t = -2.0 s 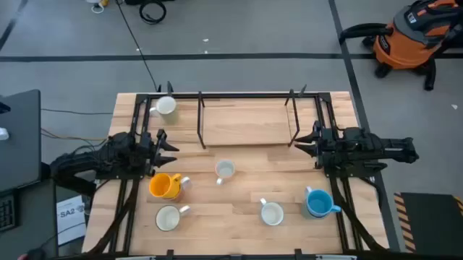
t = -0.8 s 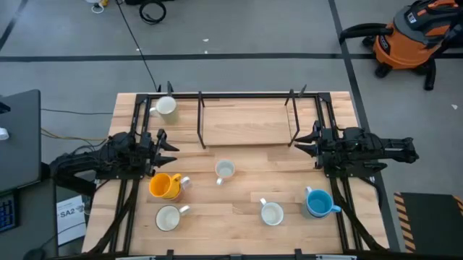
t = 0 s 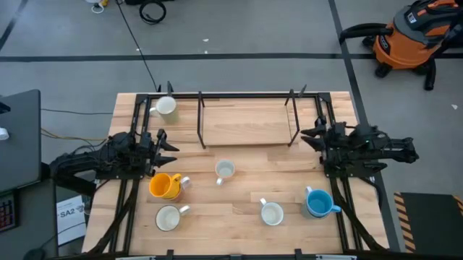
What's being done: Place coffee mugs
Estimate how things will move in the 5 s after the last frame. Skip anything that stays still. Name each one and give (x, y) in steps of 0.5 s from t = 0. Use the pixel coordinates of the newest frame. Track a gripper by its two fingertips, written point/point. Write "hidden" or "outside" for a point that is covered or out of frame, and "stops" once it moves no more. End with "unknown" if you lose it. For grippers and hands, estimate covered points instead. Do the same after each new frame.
robot's right gripper: (302, 134)/(301, 130) (329, 118)/(327, 114) (335, 113)/(332, 103) (319, 127)/(315, 120) (306, 155)/(307, 152) (313, 184)/(315, 178) (318, 194)/(321, 186) (319, 198)/(322, 189) (319, 198)/(320, 191) (320, 195)/(320, 195) (321, 196)/(321, 195)

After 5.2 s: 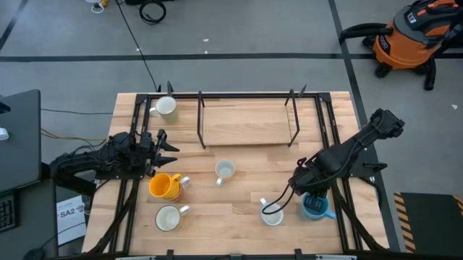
blue mug: (315, 205) (305, 197) (278, 143) (275, 108) (276, 104) (278, 104) stops
robot's right gripper: (318, 195)/(319, 195) (308, 184)/(308, 184) (284, 133)/(284, 133) (285, 95)/(285, 95) (280, 97)/(280, 97) (282, 96)/(282, 96) stops

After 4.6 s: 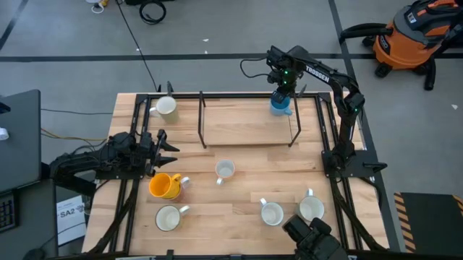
robot's left gripper: (180, 151)/(178, 159) (180, 151)/(178, 159) (180, 151)/(178, 159) (178, 149)/(175, 157) (171, 138)/(168, 145) (161, 158)/(161, 162) (145, 179)/(150, 181) (145, 186)/(152, 187) (148, 192)/(156, 194) (152, 191)/(155, 192) (153, 190)/(155, 190)
robot's right gripper: (284, 97)/(285, 97) (283, 98)/(285, 96) (282, 99)/(285, 95) (281, 98)/(284, 94) (281, 92)/(284, 88) (272, 99)/(275, 95) (268, 105)/(270, 101) stops

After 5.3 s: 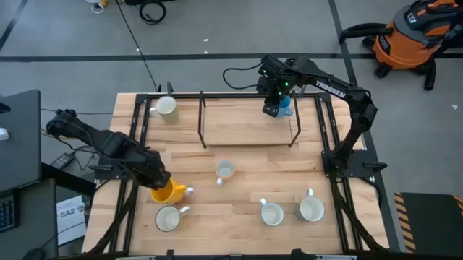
yellow mug: (168, 191) (184, 175) (207, 163) (231, 146) (240, 131) (236, 127) (230, 129) (228, 129) (233, 127) stops
robot's left gripper: (156, 189)/(157, 190) (174, 172)/(175, 172) (199, 160)/(200, 160) (226, 138)/(226, 138) (237, 112)/(238, 113) (230, 114)/(231, 115) (220, 124)/(221, 125) (223, 121)/(223, 122) (226, 118)/(228, 121) (229, 114)/(230, 118) (220, 103)/(221, 107)
robot's right gripper: (266, 107)/(268, 103) (268, 108)/(270, 104) (276, 102)/(278, 97) (285, 97)/(287, 92) (285, 98)/(287, 92) (285, 99)/(287, 93) (281, 106)/(283, 101) (280, 111)/(281, 105) (280, 110)/(281, 105) (279, 110)/(280, 104) (274, 106)/(276, 101)

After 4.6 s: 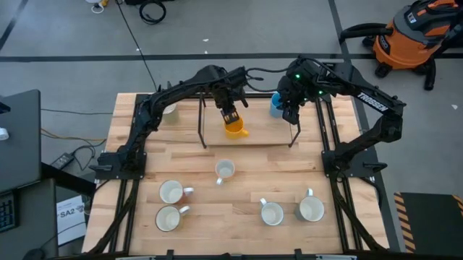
yellow mug: (234, 127) (234, 127) (234, 127) (234, 127) (234, 127) (234, 127) (241, 127) (252, 127) (263, 126) (271, 128) (279, 127)
robot's left gripper: (229, 110)/(230, 114) (216, 104)/(217, 109) (217, 116)/(217, 121) (194, 121)/(196, 126) (189, 139)/(190, 144) stops
robot's right gripper: (277, 109)/(279, 103) (270, 105)/(272, 99) (253, 108)/(254, 102) (240, 111)/(240, 105) (228, 116)/(228, 110) (228, 119)/(228, 113) (229, 117)/(229, 117) (239, 118)/(239, 118) (259, 118)/(258, 118) (269, 118)/(269, 118) (275, 119)/(275, 118)

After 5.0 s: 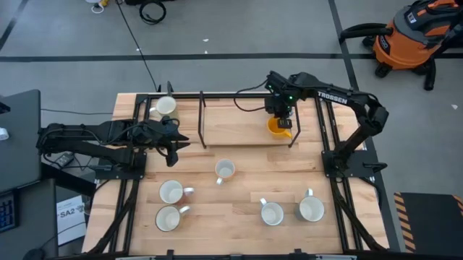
robot's right gripper: (275, 119)/(275, 118) (274, 119)/(274, 117) (274, 119)/(274, 117) (274, 120)/(274, 116) (275, 119)/(274, 114) (278, 116)/(278, 111) (281, 142)/(280, 136) (298, 183)/(296, 178) (303, 202)/(299, 196) (303, 201)/(300, 195) (306, 203)/(303, 198)

